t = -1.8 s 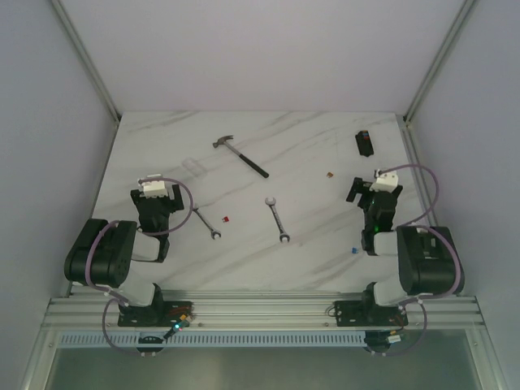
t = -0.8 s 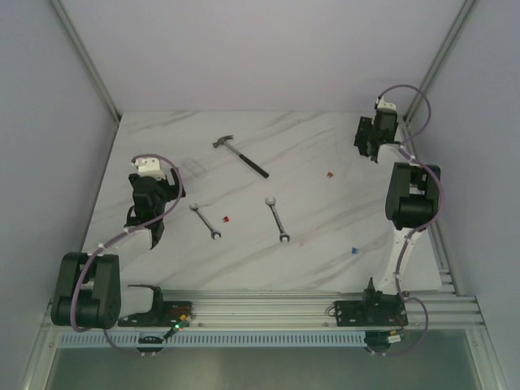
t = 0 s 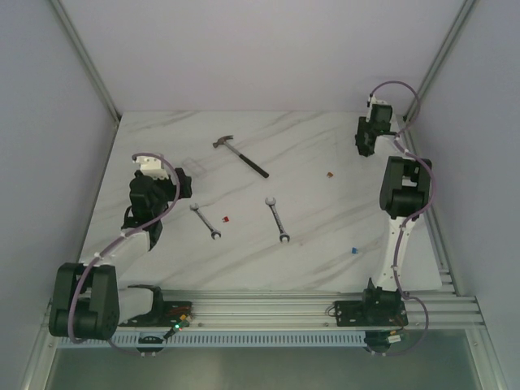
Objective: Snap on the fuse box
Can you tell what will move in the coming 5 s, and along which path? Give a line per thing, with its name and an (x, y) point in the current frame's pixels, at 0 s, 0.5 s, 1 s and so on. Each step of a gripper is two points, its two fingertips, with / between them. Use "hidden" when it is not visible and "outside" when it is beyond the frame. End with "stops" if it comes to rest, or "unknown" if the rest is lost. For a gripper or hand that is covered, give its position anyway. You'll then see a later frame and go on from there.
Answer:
black fuse box: (365, 144) (362, 150) (353, 165) (316, 190) (265, 218) (260, 229) (257, 239) (258, 235) stops
robot's left gripper: (165, 179)/(189, 177) (175, 177)/(197, 175) (187, 179)/(208, 179) (194, 187)/(214, 186) (193, 196)/(213, 193) (199, 204)/(218, 201) (200, 206)/(219, 203) (200, 208)/(219, 204) (206, 209)/(219, 207) (222, 213)/(225, 213) (225, 220)/(225, 220)
robot's right gripper: (361, 141)/(373, 141) (360, 147)/(370, 147) (353, 169)/(364, 169) (315, 190)/(326, 188) (260, 227)/(268, 219) (255, 245)/(265, 229) (268, 240)/(281, 222) (272, 230)/(288, 215) (258, 212)/(274, 199) (263, 218)/(281, 205) (263, 219)/(284, 204)

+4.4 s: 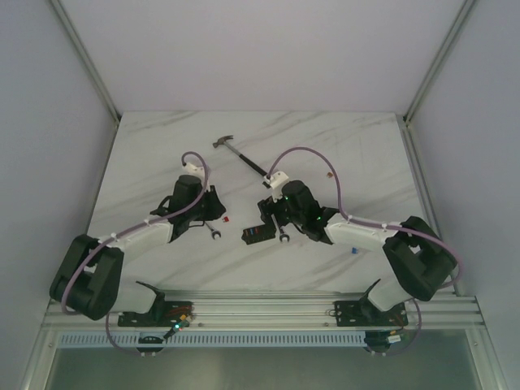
red blade fuse: (226, 219) (228, 216) hidden hidden (232, 212) hidden hidden hidden hidden (240, 213) (240, 213)
robot's left gripper: (221, 209)/(225, 209) (224, 221)/(224, 221) (235, 212)/(235, 212) (229, 201)/(236, 201) (219, 205)/(236, 204) (210, 206)/(232, 206) (211, 206)/(232, 210) (221, 207)/(237, 207) (235, 210)/(246, 211) (220, 207)/(238, 206) (187, 214)/(210, 207)
robot's right gripper: (262, 217)/(279, 204) (263, 218)/(283, 204) (263, 219)/(284, 204) (263, 218)/(285, 203) (278, 210)/(301, 198) (282, 208)/(306, 197) (282, 210)/(306, 199) (281, 209)/(305, 198) (280, 210)/(304, 199) (258, 209)/(277, 192) (242, 214)/(250, 197)

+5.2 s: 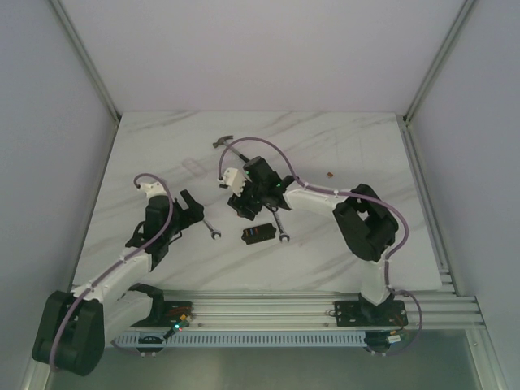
robot's left gripper: (179, 215)/(201, 206) (181, 216)/(203, 207) (184, 217)/(205, 208) (185, 216)/(206, 208) (187, 216)/(207, 208) (188, 216)/(208, 208) (189, 217)/(209, 208) (189, 217)/(210, 208) (190, 217)/(210, 208) (196, 214)/(214, 208) (213, 211)/(229, 210)
robot's right gripper: (239, 215)/(245, 201) (238, 217)/(241, 208) (241, 208)/(243, 203) (243, 204)/(248, 199) (243, 203)/(249, 198) (242, 202)/(249, 198) (243, 201)/(249, 198) (243, 201)/(250, 198) (244, 202)/(250, 199) (248, 205)/(253, 203) (248, 197)/(253, 196)

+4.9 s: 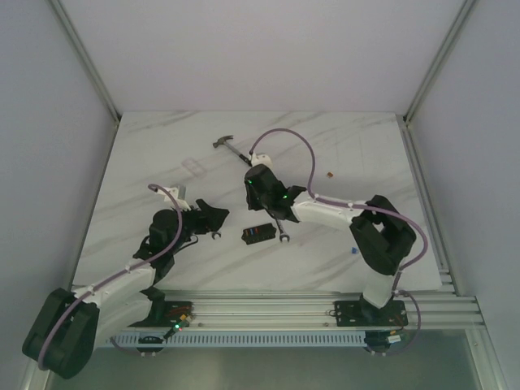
red blade fuse: hidden hidden hidden hidden hidden hidden (238, 207) (245, 212) (252, 217) (258, 223) (258, 225)
robot's left gripper: (210, 211)/(227, 210) (224, 206)/(237, 208) (233, 205)/(240, 207) (237, 204)/(237, 204) (237, 204)/(237, 204) (229, 202)/(229, 202) (238, 208)/(238, 208) (245, 216)/(245, 216) (253, 220)/(253, 220) (258, 223)/(258, 223) (260, 225)/(260, 225)
robot's right gripper: (248, 199)/(254, 198) (242, 195)/(247, 195) (235, 198)/(241, 198) (233, 200)/(239, 199) (234, 200)/(239, 199) (248, 191)/(260, 185) (259, 203)/(267, 190) (263, 215)/(267, 202) (259, 222)/(260, 213) (258, 223)/(257, 219) (258, 224)/(258, 222)

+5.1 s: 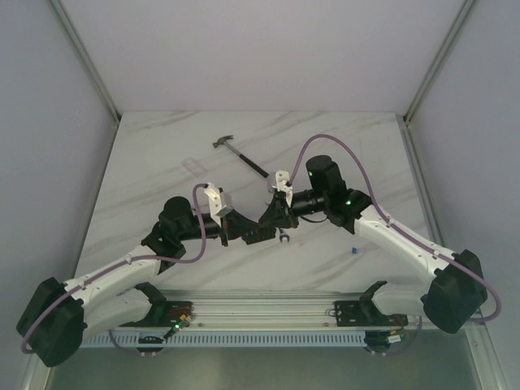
red blade fuse: (258, 225) (258, 225) (266, 219) (271, 214) hidden hidden (258, 228) (259, 228) (259, 228) (261, 228) hidden
robot's left gripper: (260, 226)/(260, 226) (260, 226)/(260, 226) (259, 221)/(259, 223) (236, 206)/(249, 216) (219, 208)/(238, 213) (222, 215)/(240, 218) (241, 227)/(251, 228) (240, 221)/(252, 224) (240, 223)/(249, 222) (252, 228)/(257, 228) (247, 226)/(255, 227)
robot's right gripper: (258, 224)/(258, 222) (259, 225)/(259, 222) (259, 220)/(259, 218) (276, 210)/(277, 209) (268, 216)/(270, 216) (265, 217)/(267, 217) (263, 221)/(265, 221) (265, 221)/(266, 221) stops

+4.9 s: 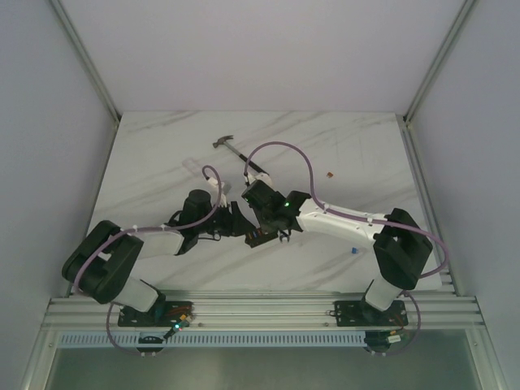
robot's left gripper: (248, 227)/(256, 228) (238, 232)/(250, 231) (240, 234)/(253, 232) stops

